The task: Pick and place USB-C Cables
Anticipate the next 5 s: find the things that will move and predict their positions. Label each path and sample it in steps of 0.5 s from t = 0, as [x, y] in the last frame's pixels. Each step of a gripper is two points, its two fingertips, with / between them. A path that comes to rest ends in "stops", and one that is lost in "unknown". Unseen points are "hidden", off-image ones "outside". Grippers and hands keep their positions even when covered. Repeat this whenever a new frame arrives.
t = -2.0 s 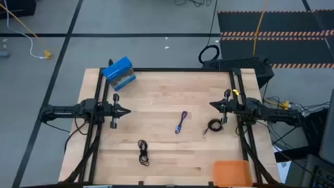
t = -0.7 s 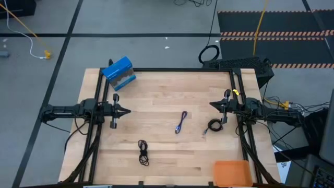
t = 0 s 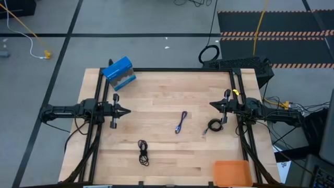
robot's left gripper: [131, 112]/[131, 112] [131, 112]/[131, 112] [131, 112]/[131, 112] [130, 109]/[130, 109] [130, 100]/[130, 100] [132, 95]/[132, 95] [135, 101]/[135, 101] [135, 110]/[135, 111] stops
robot's right gripper: [209, 104]/[209, 104] [209, 104]/[209, 104] [209, 104]/[209, 104] [209, 104]/[209, 104] [209, 104]/[209, 104] [209, 104]/[209, 104] [209, 104]/[209, 104] [209, 104]/[209, 104] [209, 104]/[209, 104] [215, 98]/[215, 98] [219, 94]/[219, 94]

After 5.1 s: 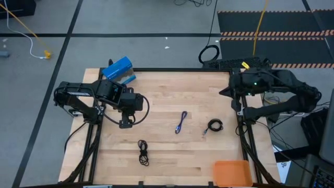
black bundled cable: [144, 152] [144, 152] [144, 152] [144, 152] [144, 152] [144, 152] [144, 152] [143, 153] [142, 154] [144, 155] [154, 157]
robot's left gripper: [134, 112]/[134, 112] [135, 112]/[135, 113] [141, 131]/[141, 132] [143, 146]/[141, 149] [147, 155]/[144, 162] [147, 159]/[145, 168] [146, 160]/[145, 170] [145, 161]/[145, 170] [145, 162]/[145, 168] [147, 162]/[147, 163] [156, 151]/[156, 152]
robot's right gripper: [219, 94]/[219, 94] [219, 100]/[219, 100] [213, 107]/[213, 107] [206, 114]/[206, 114] [205, 121]/[205, 121] [205, 124]/[205, 124] [204, 124]/[204, 124] [205, 127]/[205, 127] stops

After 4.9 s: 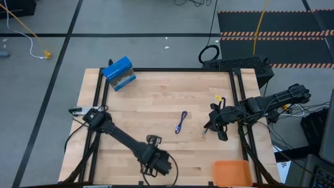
black bundled cable: [152, 159] [160, 147] [167, 129] [177, 119] [184, 128] [184, 127] [185, 126] [187, 125] [198, 126] [214, 127] hidden
robot's left gripper: [153, 153]/[153, 154] [161, 139]/[160, 140] [169, 117]/[169, 118] [180, 119]/[180, 119] [186, 126]/[186, 126] [187, 125]/[187, 126] [188, 125]/[187, 126] [189, 120]/[187, 129] [177, 114]/[177, 124] [173, 111]/[174, 120] [170, 114]/[171, 123]
robot's right gripper: [204, 127]/[204, 127] [204, 127]/[204, 127] [200, 122]/[200, 122] [197, 120]/[197, 119] [196, 129]/[195, 120] [187, 129]/[187, 119] [187, 125]/[187, 123] [188, 124]/[188, 124] [199, 125]/[199, 125] [220, 134]/[220, 134] [231, 147]/[231, 147]

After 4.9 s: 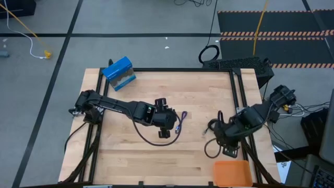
black bundled cable: hidden hidden [241, 169] [238, 171] [233, 170] stops
robot's left gripper: [171, 113]/[172, 122] [173, 120]/[175, 129] [178, 125]/[180, 134] [179, 129]/[180, 139] stops
robot's right gripper: [228, 144]/[228, 144] [240, 160]/[240, 160] [242, 172]/[242, 171] [235, 169]/[235, 168] [231, 171]/[231, 170] [230, 175]/[231, 171] [232, 176]/[234, 171] [233, 161]/[234, 157] [230, 148]/[231, 144] [225, 132]/[226, 127] [218, 126]/[218, 120]

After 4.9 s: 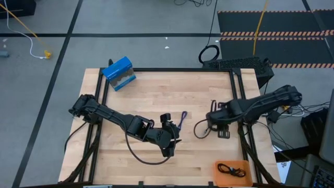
robot's right gripper: [219, 126]/[219, 121] [215, 129]/[215, 122] [215, 130]/[216, 123] [214, 132]/[215, 125] [215, 135]/[216, 128] [215, 137]/[215, 130] [216, 137]/[216, 130] [216, 135]/[217, 132] [216, 136]/[216, 135] [218, 134]/[218, 133] [224, 135]/[224, 134]

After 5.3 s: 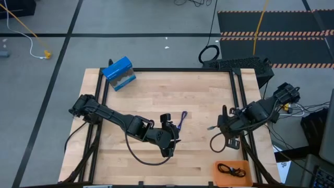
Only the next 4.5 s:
black coiled cable: [223, 124] [228, 134] [236, 148] [243, 166] [243, 170] [238, 169] stops
robot's left gripper: [180, 130]/[181, 139] [180, 130]/[181, 139] [180, 130]/[181, 139] [180, 130]/[181, 139] [181, 130]/[181, 140] [181, 130]/[182, 140] [181, 130]/[182, 140] [180, 128]/[182, 137] [182, 127]/[184, 136] [183, 125]/[185, 134]
robot's right gripper: [227, 133]/[227, 132] [231, 141]/[231, 140] [240, 158]/[240, 158] [249, 183]/[249, 183] [246, 179]/[246, 179] [241, 179]/[241, 178] [239, 180]/[239, 176] [241, 180]/[242, 175] [240, 158]/[241, 154] [223, 144]/[223, 143]

